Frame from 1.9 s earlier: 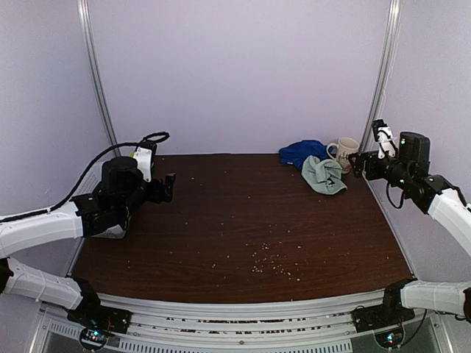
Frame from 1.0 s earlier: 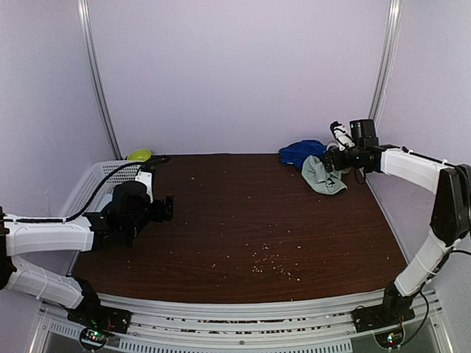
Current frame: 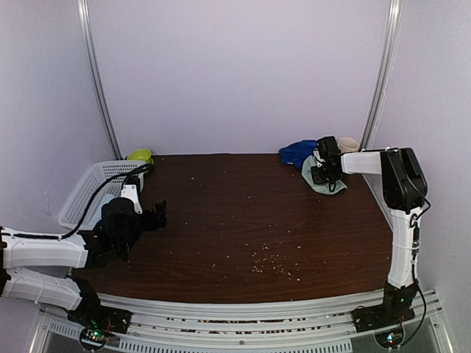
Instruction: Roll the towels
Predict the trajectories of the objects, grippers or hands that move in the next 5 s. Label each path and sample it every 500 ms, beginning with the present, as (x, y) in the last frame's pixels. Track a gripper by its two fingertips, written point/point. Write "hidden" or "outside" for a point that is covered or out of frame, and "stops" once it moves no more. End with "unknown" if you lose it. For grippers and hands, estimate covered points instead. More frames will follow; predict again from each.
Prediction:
green panda towel: (323, 175) (315, 168) (298, 162) (280, 216) (282, 231) (283, 231) (283, 231) (283, 231) (283, 231) (282, 228) (281, 223)
robot's left gripper: (138, 202)/(165, 201) (137, 200)/(164, 200) (137, 200)/(164, 200) (139, 200)/(166, 201) (192, 208)/(218, 223) (254, 233)/(272, 263) (285, 261)/(293, 290) (291, 269)/(295, 292) (293, 272)/(296, 284) (290, 269)/(290, 269) (260, 220)/(260, 220)
robot's right gripper: (318, 177)/(324, 176) (318, 163)/(319, 163) (301, 120)/(302, 120) (310, 165)/(311, 165) (328, 194)/(333, 190) (342, 191)/(360, 181) (351, 180)/(374, 171) (347, 180)/(370, 173) (346, 180)/(368, 173) (343, 179)/(365, 172) (333, 180)/(351, 167)

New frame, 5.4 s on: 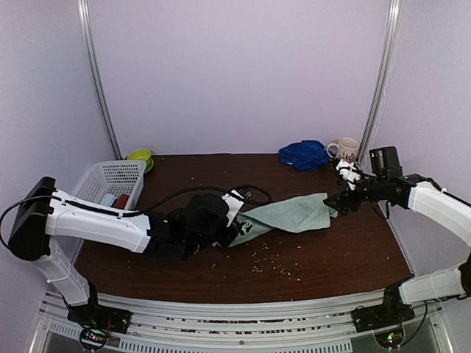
green panda towel: (280, 218) (259, 221) (248, 223) (244, 224) (242, 224) (238, 220) (237, 224) stops
robot's left gripper: (235, 214)/(235, 214) (198, 202)/(198, 202) (190, 205)/(190, 205) (184, 209)/(184, 209) (181, 210)/(181, 210) (179, 207)/(179, 207) (178, 203)/(178, 203) (173, 211)/(173, 211) stops
robot's right gripper: (324, 202)/(336, 183) (319, 222)/(328, 199) (300, 241)/(307, 216) (290, 250)/(297, 224) (286, 243)/(293, 225) (295, 209)/(296, 209) (300, 207)/(300, 207) (288, 228)/(292, 209) (306, 230)/(313, 207) (309, 236)/(315, 217) (314, 235)/(318, 220)

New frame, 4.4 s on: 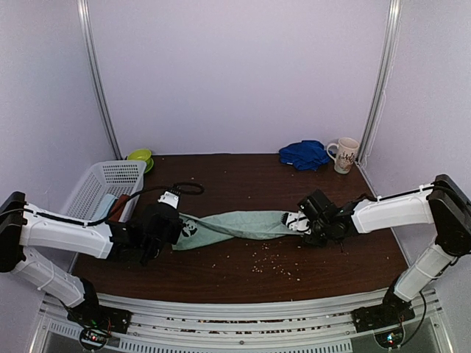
green panda towel: (235, 227) (235, 227) (239, 222) (252, 206) (263, 204) (259, 211) (256, 216) (256, 220) (255, 225) (255, 228) (255, 230)
robot's left gripper: (171, 213)/(171, 213) (170, 212)/(170, 212) (171, 212)/(171, 212) (166, 177)/(166, 177) (164, 175)/(164, 175) (182, 188)/(182, 188) (188, 184)/(188, 184) (186, 190)/(186, 190) (185, 200)/(185, 200) (181, 208)/(181, 208) (179, 215)/(179, 215)
robot's right gripper: (309, 236)/(315, 217) (313, 235)/(318, 219) (313, 223)/(313, 223) (334, 173)/(334, 172) (356, 161)/(357, 161) (327, 196)/(327, 195) (327, 187)/(327, 187) (329, 195)/(329, 194) (330, 211)/(330, 211) (329, 218)/(329, 218) (327, 228)/(328, 227)

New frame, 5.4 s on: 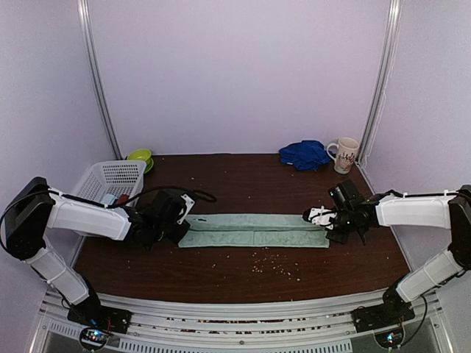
robot's left gripper: (180, 220)/(180, 220) (180, 224)/(180, 224) (178, 217)/(178, 217) (179, 219)/(179, 219) (173, 222)/(180, 228) (165, 213)/(183, 228) (174, 199)/(187, 207) (181, 209)/(185, 212) (179, 211)/(188, 218) (171, 191)/(193, 204) (171, 194)/(195, 209)
robot's right gripper: (328, 229)/(329, 229) (328, 233)/(328, 232) (329, 228)/(329, 227) (330, 229)/(330, 228) (329, 238)/(330, 233) (331, 252)/(335, 227) (320, 211)/(326, 201) (321, 215)/(323, 213) (322, 217)/(327, 213) (329, 210)/(344, 204) (325, 231)/(337, 227)

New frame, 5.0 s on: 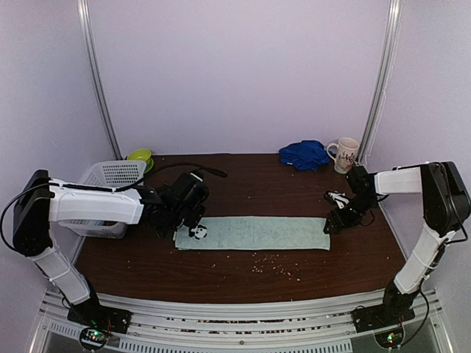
green panda towel: (252, 233) (252, 233) (252, 232) (268, 230) (280, 226) (288, 223) (282, 223) (276, 224) (272, 224) (271, 225) (268, 225)
robot's left gripper: (170, 194)/(195, 208) (164, 193)/(189, 208) (162, 193)/(188, 208) (163, 193)/(190, 208) (163, 196)/(190, 211) (167, 200)/(194, 216) (168, 202)/(195, 218) stops
robot's right gripper: (325, 231)/(337, 228) (321, 229)/(331, 227) (319, 227)/(323, 226) (334, 219)/(334, 219) (357, 199)/(357, 199) (323, 203)/(323, 203) (289, 202)/(289, 202) (265, 209)/(266, 209) (258, 215)/(258, 214) (251, 215)/(252, 215) (247, 216)/(247, 216)

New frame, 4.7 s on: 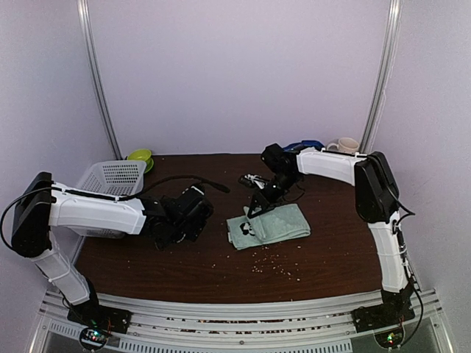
green panda towel: (270, 225) (267, 225) (267, 225) (266, 226) (266, 226) (266, 226) (266, 226) (265, 226) (261, 226) stops
robot's left gripper: (169, 205)/(195, 221) (169, 206)/(195, 222) (171, 208)/(196, 224) (204, 202)/(231, 216) (222, 207)/(242, 213) (228, 215)/(245, 218) (230, 221)/(239, 223) (231, 223)/(231, 223) (224, 222)/(227, 222) (216, 210)/(233, 213) (231, 237)/(247, 238)
robot's right gripper: (250, 217)/(250, 217) (245, 218)/(247, 217) (237, 221)/(244, 220) (264, 195)/(275, 190) (288, 210)/(301, 203) (287, 214)/(299, 208) (287, 215)/(299, 209) (287, 216)/(299, 209) (287, 216)/(300, 209) (284, 218)/(295, 212) (278, 219)/(288, 215)

